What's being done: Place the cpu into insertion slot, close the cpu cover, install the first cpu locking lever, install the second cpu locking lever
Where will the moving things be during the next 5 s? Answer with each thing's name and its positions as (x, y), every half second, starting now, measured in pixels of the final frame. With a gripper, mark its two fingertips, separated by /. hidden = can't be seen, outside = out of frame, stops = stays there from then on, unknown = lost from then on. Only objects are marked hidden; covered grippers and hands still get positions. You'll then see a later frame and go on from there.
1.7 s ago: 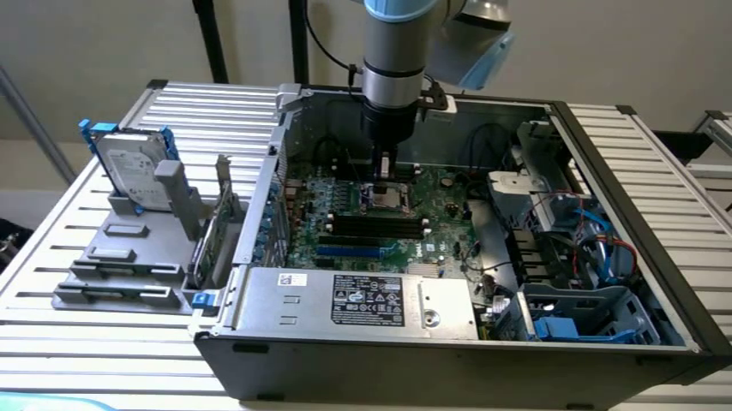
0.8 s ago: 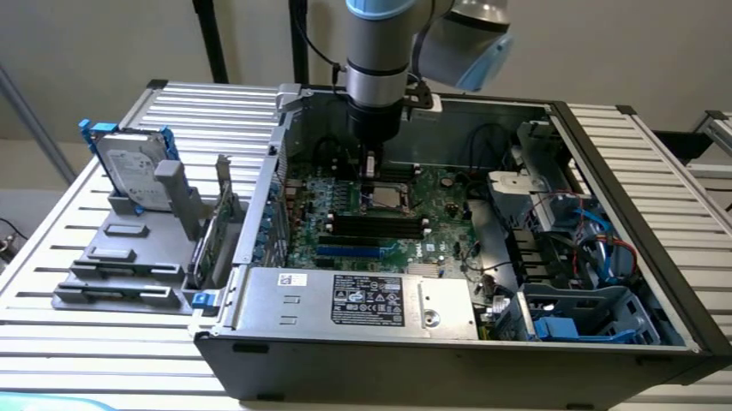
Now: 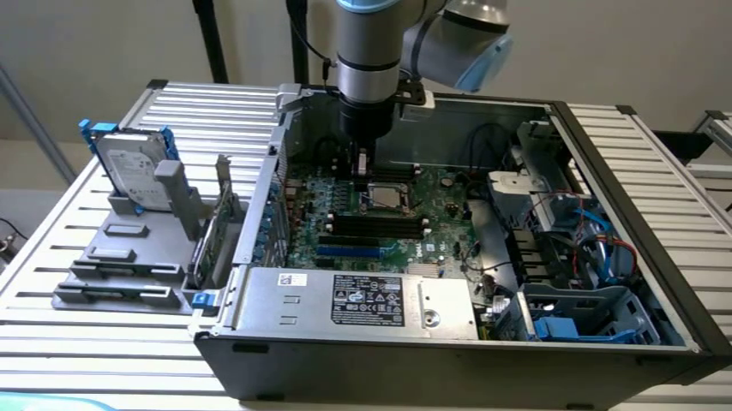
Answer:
gripper: (361, 191)/(361, 191) (361, 191)/(361, 191) (361, 191)/(361, 191) (361, 191)/(361, 191) (371, 187)/(371, 186) (385, 180)/(385, 179) (400, 175)/(400, 175) (415, 173)/(415, 173) (430, 173)/(430, 172) (444, 173)/(444, 173) (450, 176)/(450, 176)

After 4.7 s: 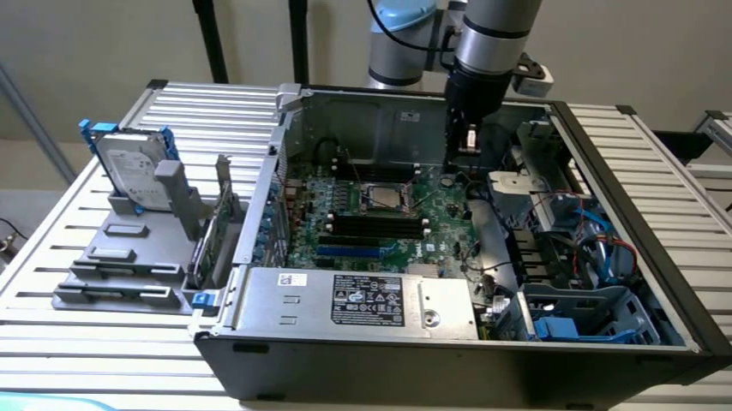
first metal cpu locking lever: (423, 200) (423, 199) (422, 199) (422, 199) (419, 198) (415, 197) (411, 196) (406, 196) (397, 197) (392, 200) (389, 202)
gripper: (450, 174)/(450, 173) (450, 178)/(450, 178) (445, 180)/(445, 180) (437, 179)/(437, 179) (428, 178)/(428, 177) (421, 178)/(421, 178) (411, 181)/(411, 181) (398, 184)/(398, 184) (383, 186)/(383, 186) (371, 186)/(371, 186) (365, 185)/(365, 185)

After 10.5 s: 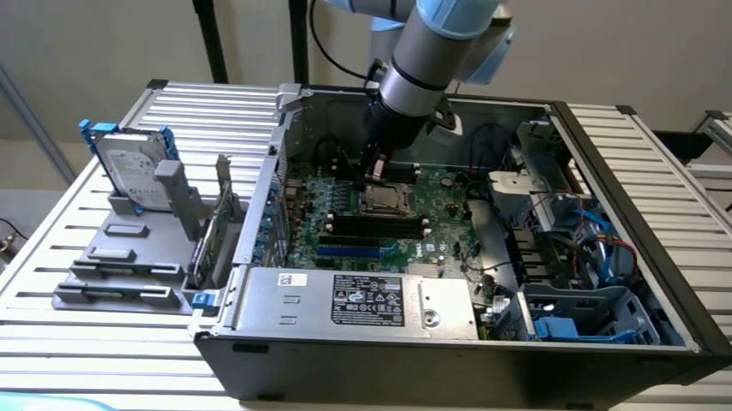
gripper: (358, 190)/(358, 190) (348, 190)/(349, 190) (343, 188)/(343, 187) (343, 188)/(343, 187) (343, 188)/(343, 187) (343, 187)/(343, 187) (343, 184)/(343, 183) (343, 180)/(343, 180) (344, 178)/(345, 178) stops

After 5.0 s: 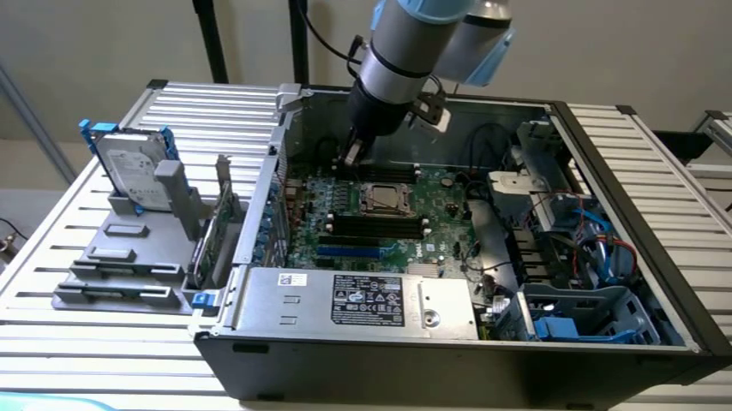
gripper: (346, 173)/(347, 173) (345, 171)/(345, 170) (341, 171)/(341, 171) (338, 171)/(338, 170) (331, 169)/(331, 169) (326, 167)/(327, 166) (326, 163)/(326, 163) (327, 160)/(327, 160) (330, 159)/(330, 158) (334, 160)/(334, 160) (336, 163)/(336, 163)

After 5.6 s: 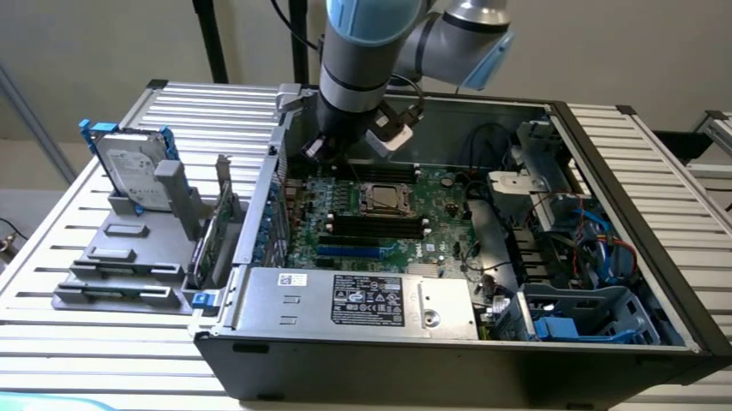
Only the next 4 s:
gripper: (334, 163)/(335, 163) (333, 162)/(333, 161) (335, 160)/(335, 160) (336, 159)/(337, 159) (337, 158)/(337, 157) (339, 156)/(339, 156) (343, 155)/(343, 155) (348, 154)/(349, 154) (358, 154)/(358, 154)

